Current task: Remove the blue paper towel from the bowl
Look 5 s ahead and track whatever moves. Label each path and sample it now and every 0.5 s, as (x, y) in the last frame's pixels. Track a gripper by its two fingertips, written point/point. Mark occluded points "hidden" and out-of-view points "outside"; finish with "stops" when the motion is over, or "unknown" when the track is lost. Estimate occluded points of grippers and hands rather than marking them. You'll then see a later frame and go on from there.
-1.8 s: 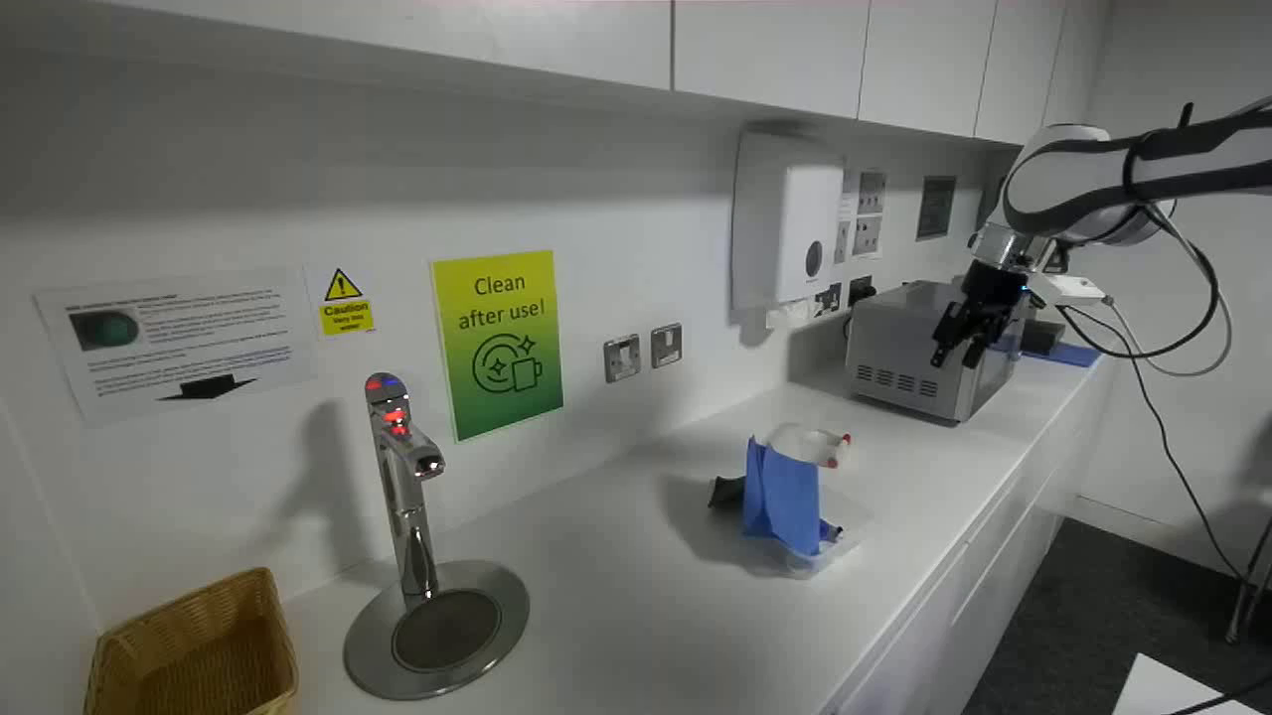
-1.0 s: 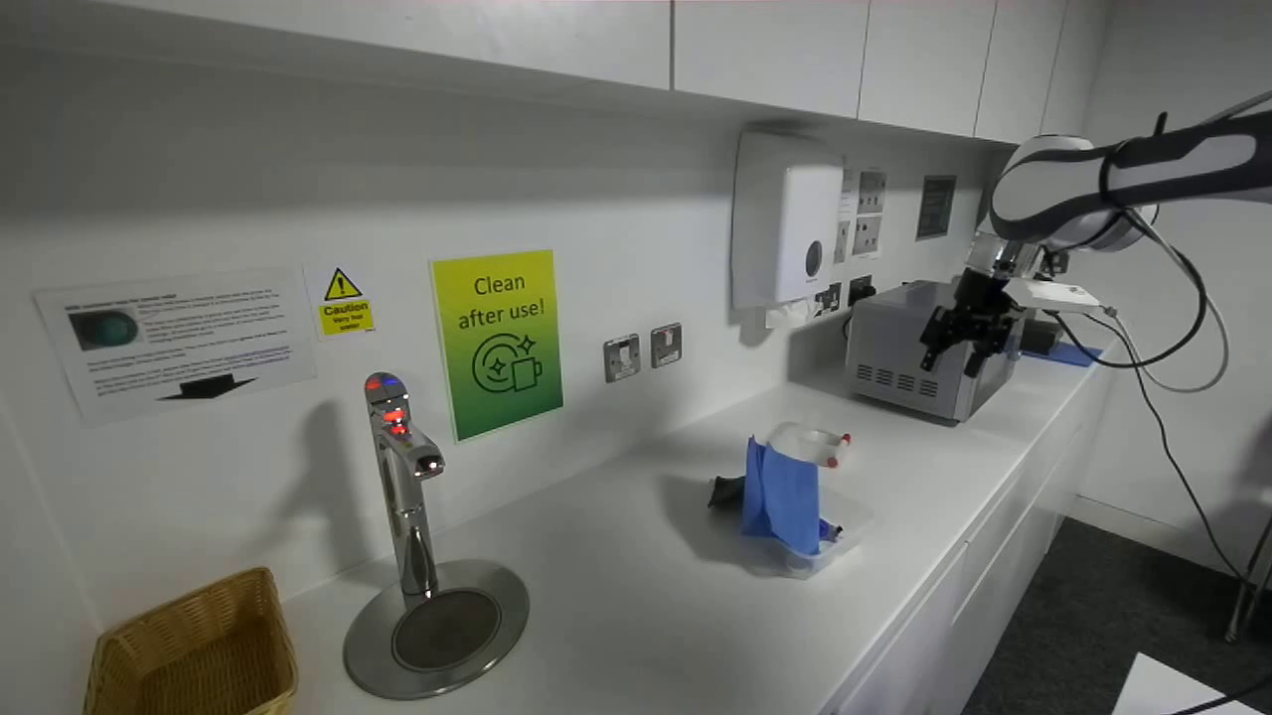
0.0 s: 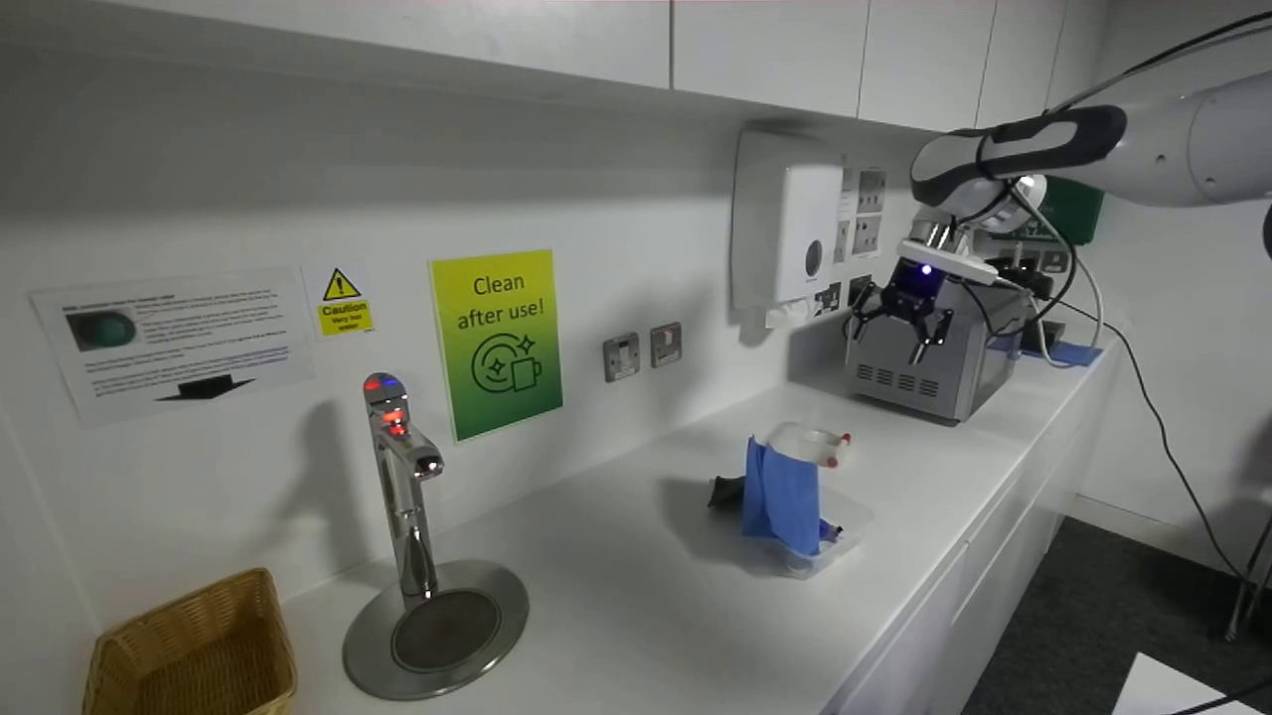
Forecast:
gripper: (910, 366)/(858, 347) (906, 366)/(854, 348) (905, 370)/(853, 352) (881, 399)/(830, 385) (854, 408)/(802, 396) (862, 412)/(806, 410) (859, 420)/(804, 421) (859, 421)/(804, 423) (837, 440)/(786, 440) (808, 446)/(763, 443) (801, 455)/(756, 453)

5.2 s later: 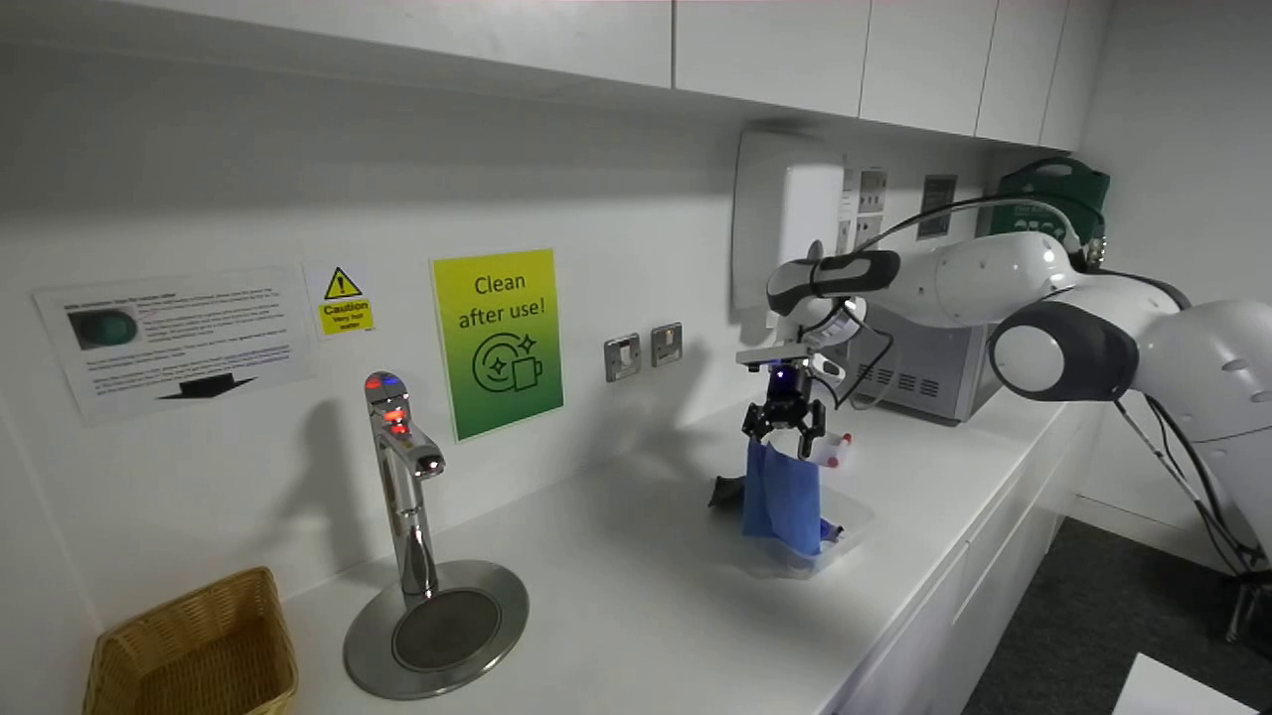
blue paper towel: (781, 496) (781, 496) (776, 495) (753, 496) (729, 498) (713, 501) (713, 510) (712, 518) stops
gripper: (800, 463)/(755, 461) (795, 473)/(764, 473) (777, 458)/(773, 458) (767, 441)/(765, 440) (748, 438)/(746, 438) (733, 457)/(731, 457) (734, 477)/(732, 477) (709, 472)/(699, 471) (704, 470)/(670, 461) (736, 469)/(684, 464) (793, 487)/(734, 489)

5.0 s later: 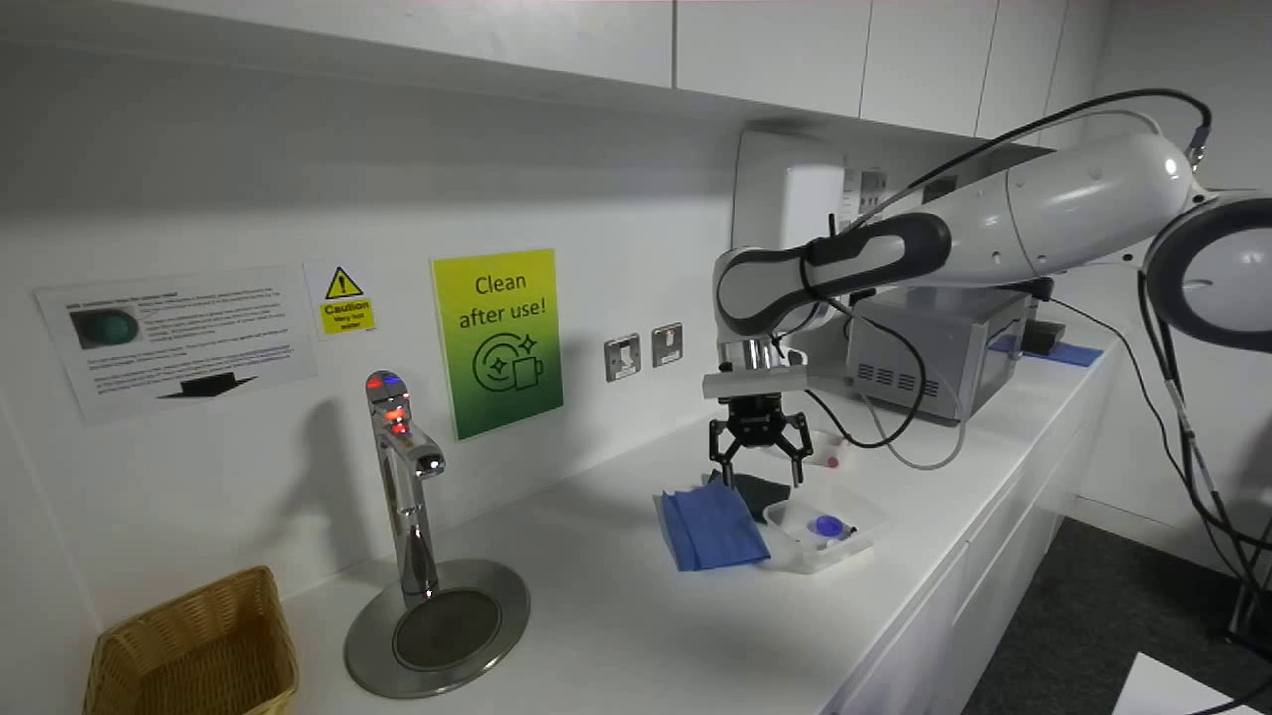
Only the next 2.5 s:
gripper: (793, 487)/(734, 489) (835, 510)/(771, 517) (838, 511)/(774, 519) (838, 530)/(775, 542) (854, 548)/(787, 560) (865, 537)/(796, 543)

